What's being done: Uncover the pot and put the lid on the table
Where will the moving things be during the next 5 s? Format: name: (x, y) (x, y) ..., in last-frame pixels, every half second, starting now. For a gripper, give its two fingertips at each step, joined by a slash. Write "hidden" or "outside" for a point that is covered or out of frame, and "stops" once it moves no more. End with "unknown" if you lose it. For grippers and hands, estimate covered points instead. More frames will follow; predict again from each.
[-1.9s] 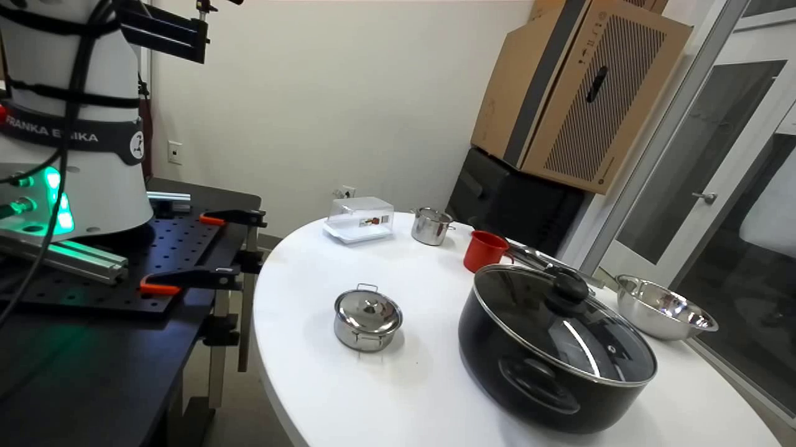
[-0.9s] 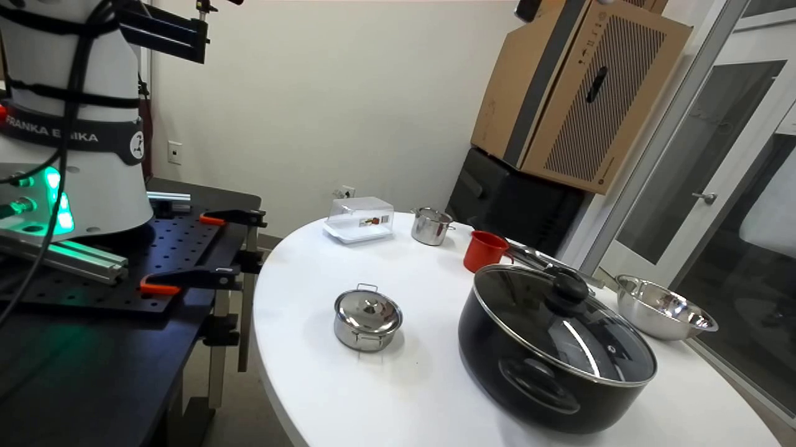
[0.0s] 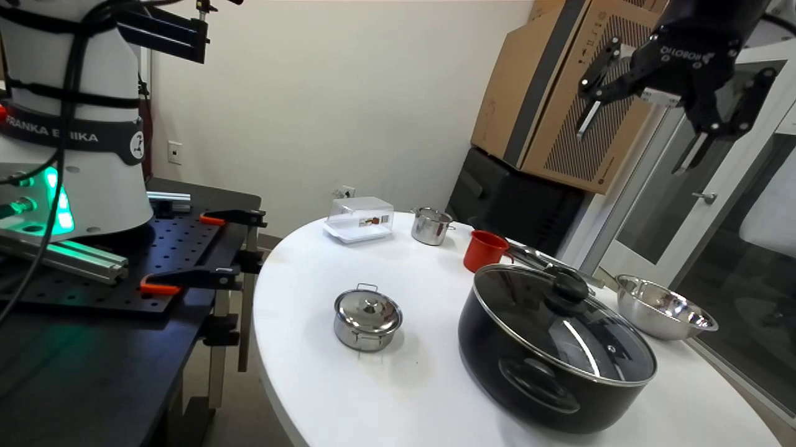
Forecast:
gripper: (677, 172)/(584, 142) (695, 181)/(600, 151) (652, 223)/(572, 190) (610, 273)/(537, 243) (613, 274)/(540, 245) (623, 283)/(550, 259) (605, 293)/(537, 267) (601, 291)/(535, 266) (603, 299)/(543, 275) (585, 307)/(551, 293) (587, 306)/(553, 291)

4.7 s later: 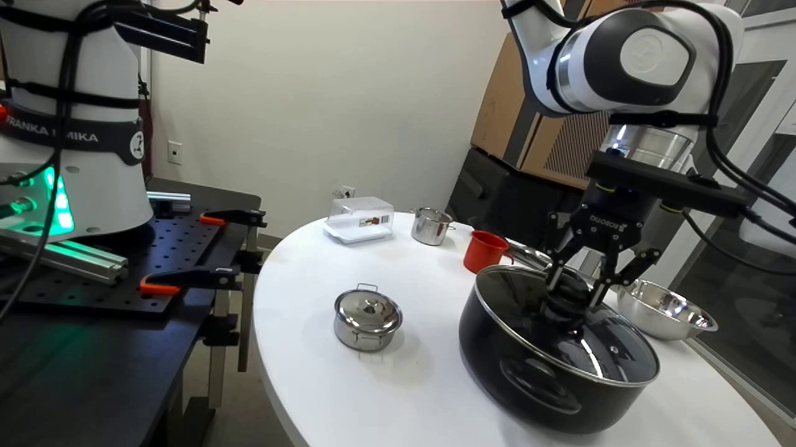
glass lid with black knob: (567, 322) (575, 312) (543, 282) (508, 251) (467, 239) (424, 231) (417, 233) (434, 259) (440, 277) (433, 282) (432, 284)
gripper: (586, 307)/(552, 293) (594, 298)/(559, 284) (608, 252)/(572, 242) (533, 234)/(505, 225) (482, 225)/(459, 217) (439, 217)/(417, 209) (436, 220)/(414, 215) (452, 246)/(430, 242) (454, 264)/(433, 259) (448, 269)/(427, 265) (454, 267)/(420, 261)

